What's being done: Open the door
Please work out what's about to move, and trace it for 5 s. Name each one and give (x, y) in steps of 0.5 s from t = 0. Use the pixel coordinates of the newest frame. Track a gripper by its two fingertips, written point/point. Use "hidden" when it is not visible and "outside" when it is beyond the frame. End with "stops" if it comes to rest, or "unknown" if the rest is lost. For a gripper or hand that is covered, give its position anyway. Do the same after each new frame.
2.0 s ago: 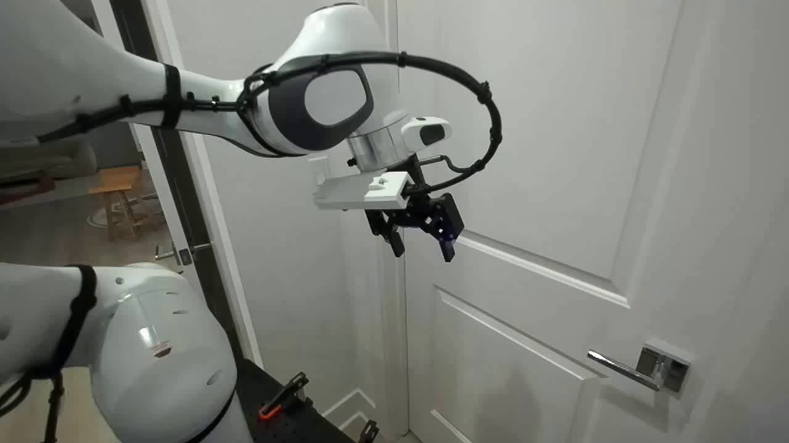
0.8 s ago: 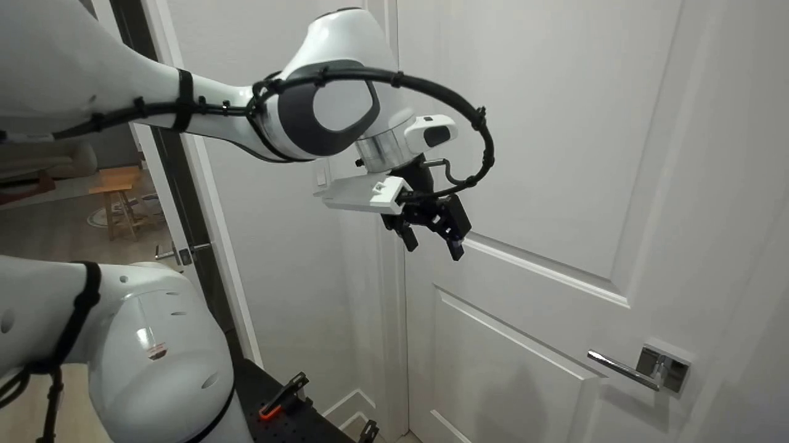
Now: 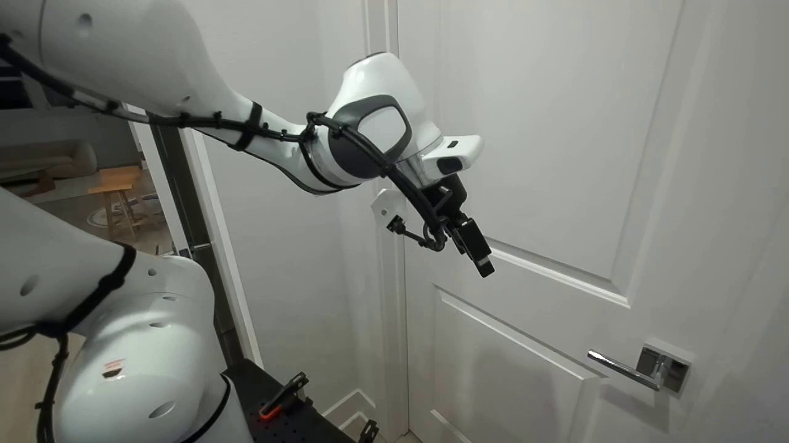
gripper: (489, 271)/(466, 251) (510, 283)/(499, 259) (551, 304)/(546, 277) (583, 329)/(583, 298) (593, 346)/(598, 311) (596, 361)/(606, 326) (596, 374)/(608, 340) (603, 388)/(615, 354) (607, 400)/(618, 365) (609, 411)/(620, 375) (619, 415)/(627, 387)

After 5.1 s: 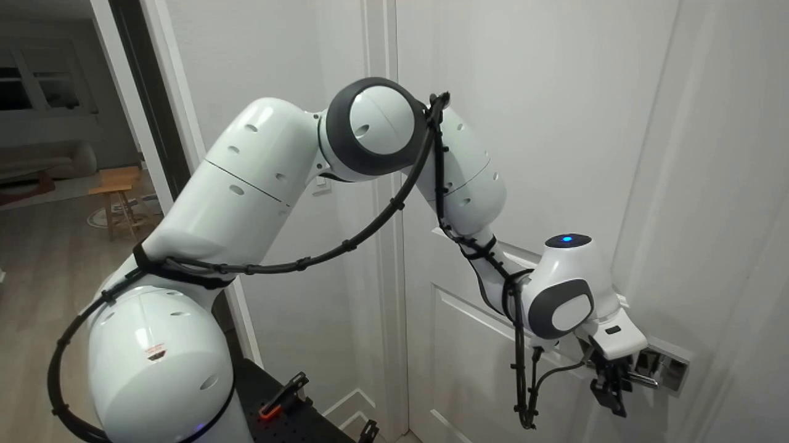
gripper: (621, 414)/(627, 391) (627, 410)/(627, 408) (630, 415)/(630, 414) (637, 419)/(637, 417) (645, 413)/(645, 412) (646, 412)/(646, 411) (650, 406)/(650, 405) (655, 398)/(655, 397) (653, 386)/(653, 385) (646, 365)/(646, 364) (648, 361)/(647, 354)

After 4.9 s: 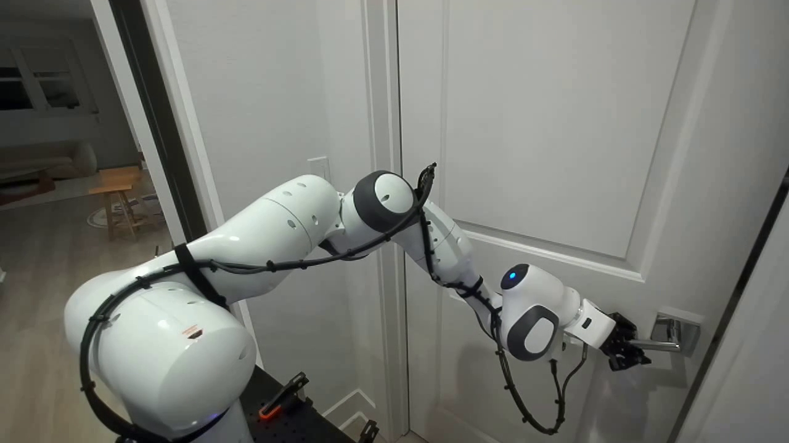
gripper: (647, 360)/(646, 359) (653, 365)/(649, 342) (657, 362)/(649, 324) (657, 350)/(650, 312) (659, 338)/(653, 301) (663, 326)/(659, 291) (659, 312)/(654, 282) (650, 299)/(646, 274) (622, 291)/(619, 270) (600, 281)/(599, 261) (596, 281)/(595, 261)

